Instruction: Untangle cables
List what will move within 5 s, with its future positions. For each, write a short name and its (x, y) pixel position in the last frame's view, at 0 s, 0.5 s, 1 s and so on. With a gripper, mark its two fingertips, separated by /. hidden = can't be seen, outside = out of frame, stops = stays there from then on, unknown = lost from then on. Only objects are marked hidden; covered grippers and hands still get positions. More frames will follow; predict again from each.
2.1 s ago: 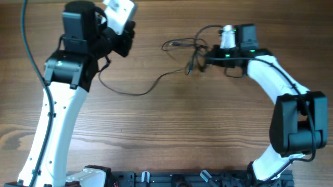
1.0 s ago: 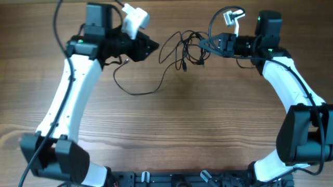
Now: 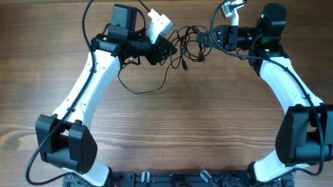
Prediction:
thin black cable: (188, 46) (178, 43) (164, 47) (162, 56) (183, 65) (198, 75) (184, 81) (176, 72) (175, 73) stops
black cable with small plug: (162, 68) (161, 69) (165, 74) (182, 80) (203, 82) (204, 82) (187, 83) (177, 74) (175, 74) stops
black USB cable: (193, 45) (190, 45) (197, 56) (220, 71) (245, 79) (242, 79) (215, 73) (198, 55) (196, 56) (194, 56) (190, 55)
robot's left gripper: (173, 46)/(177, 51) (164, 47)/(164, 47) (91, 30)/(91, 30) (92, 31)/(92, 31) (89, 31)/(89, 31) (84, 28)/(100, 34) (123, 34)/(137, 43) (147, 44)/(158, 52) (177, 51)/(185, 59) (183, 49)/(189, 57) (182, 53)/(182, 53)
robot's right gripper: (198, 39)/(198, 39) (198, 38)/(198, 38) (210, 46)/(210, 46) (244, 73)/(244, 73) (281, 84)/(281, 84) (271, 78)/(271, 78) (224, 58)/(224, 58) (207, 40)/(208, 40) (202, 42)/(202, 42) stops

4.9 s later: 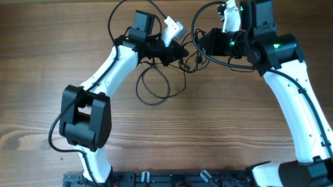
thin black cable: (173, 74) (171, 72) (168, 73) (165, 74) (164, 76) (163, 77) (163, 77) (163, 77) (164, 77) (168, 76) (185, 64)
black cable with small plug: (173, 74) (173, 71) (168, 67) (162, 67) (161, 68) (160, 68) (160, 68) (160, 68) (160, 68) (166, 69) (183, 67)
black USB cable: (193, 56) (180, 51) (162, 47) (151, 47) (151, 53) (151, 56) (151, 56) (151, 56) (151, 57) (155, 57) (172, 52)
robot's left gripper: (188, 53)/(188, 53) (150, 48)/(150, 48) (133, 44)/(133, 44) (131, 41)/(132, 41) (144, 43)/(145, 43) (127, 38)/(132, 39) (118, 38)/(124, 38) (117, 39)/(124, 39) (117, 41)/(124, 41) (116, 42)/(124, 42) (123, 42)/(134, 43)
robot's right gripper: (200, 41)/(201, 41) (216, 44)/(216, 44) (221, 38)/(247, 43) (195, 47)/(215, 47) (171, 53)/(183, 53) (167, 57)/(181, 57) (163, 62)/(177, 61) (163, 60)/(174, 60) (162, 59)/(170, 58) (174, 58)/(175, 58) (182, 29)/(182, 29)

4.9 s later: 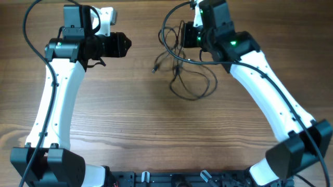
thin black cable: (185, 65) (186, 60) (191, 60) (193, 60) (197, 58) (209, 57) (255, 59) (249, 68) (243, 70) (238, 67) (237, 57)
black cable with small plug: (183, 65) (181, 74) (188, 84) (189, 86) (163, 75) (140, 66) (133, 66) (132, 70) (142, 75) (159, 81) (166, 83)
black USB cable: (172, 50) (173, 58) (184, 72) (186, 73) (155, 66) (129, 60) (119, 59) (118, 62) (129, 63) (148, 63) (155, 62)
robot's left gripper: (119, 42)/(131, 43) (147, 48)/(157, 50) (167, 49)/(176, 53) (179, 59)/(179, 59) (147, 58)/(147, 58) (101, 54)/(101, 54) (88, 54)/(88, 53) (84, 46)/(84, 46) (142, 47)/(142, 47) (148, 48)/(158, 50) (137, 44)/(159, 49)
robot's right gripper: (182, 30)/(183, 30) (189, 18)/(189, 18) (198, 23)/(198, 23) (201, 23)/(202, 23) (222, 22)/(223, 22) (286, 23)/(286, 23) (332, 43)/(332, 43) (292, 36)/(293, 36) (225, 28)/(226, 28) (225, 32)/(225, 32) (245, 15)/(245, 15)

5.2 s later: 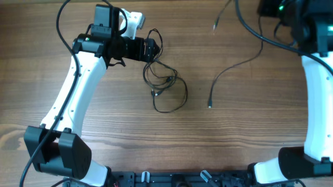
thin black cable: (238, 52) (310, 64) (307, 76) (310, 75) (311, 73) (309, 74) (309, 74) (310, 70) (311, 67) stops
robot's left gripper: (137, 45)/(159, 50) (136, 47)/(158, 52) (138, 47)/(160, 52) (141, 50)/(163, 54) (144, 51)/(166, 55) (149, 53)/(170, 57) (149, 53)/(170, 57) (149, 53)/(170, 57) (142, 51)/(165, 55) (125, 41)/(150, 46) (87, 42)/(113, 41)
robot's right gripper: outside outside outside outside outside (309, 34)/(309, 34) (314, 37)/(316, 38) (316, 39)/(325, 44) (332, 23)/outside (292, 9)/(306, 17) (229, 17)/(244, 21)

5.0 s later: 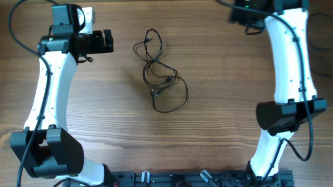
black USB cable: (155, 62) (155, 62) (155, 62) (155, 62) (155, 62) (159, 60) (160, 59) (160, 59) (160, 59) (161, 59) (158, 56)
robot's left gripper: (87, 42)/(113, 41) (73, 46)/(98, 41) (76, 46)/(101, 40) (79, 46)/(103, 41) (84, 44)/(108, 42) (94, 43)/(115, 43) (117, 46)/(134, 48) (147, 40)/(162, 47) (155, 45)/(171, 51) (160, 49)/(163, 50) (156, 48)/(156, 48)
robot's right gripper: (229, 17)/(244, 21) (177, 25)/(193, 24) (146, 46)/(159, 42) (137, 42)/(150, 39) (143, 47)/(147, 46) (181, 12)/(182, 12) (187, 13)/(187, 13) (193, 16)/(203, 17) (200, 16)/(210, 16) stops

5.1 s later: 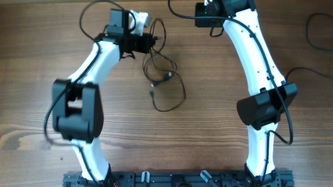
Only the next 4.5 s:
black cable with small plug: (165, 77) (158, 61) (155, 58) (152, 55) (150, 52) (152, 51) (154, 50) (161, 40) (152, 44) (153, 46)
black USB cable: (157, 55) (146, 39) (142, 35) (139, 34) (138, 33) (144, 32) (150, 31) (161, 30) (139, 36) (141, 36)
robot's left gripper: (154, 41)/(154, 41) (144, 20)/(145, 20) (140, 19)/(140, 19) (136, 14)/(136, 14) (135, 13)/(135, 13) (134, 18)/(134, 18) (134, 18)/(134, 18) (135, 21)/(135, 21) (127, 19)/(127, 19) (128, 16)/(129, 16)
robot's right gripper: (200, 19)/(210, 19) (174, 26)/(183, 25) (163, 31)/(170, 29) (158, 39)/(161, 35) (156, 41)/(158, 38) (164, 28)/(164, 28) (178, 23)/(178, 23) (196, 17)/(196, 17) (206, 21)/(210, 22) (178, 35)/(182, 33)

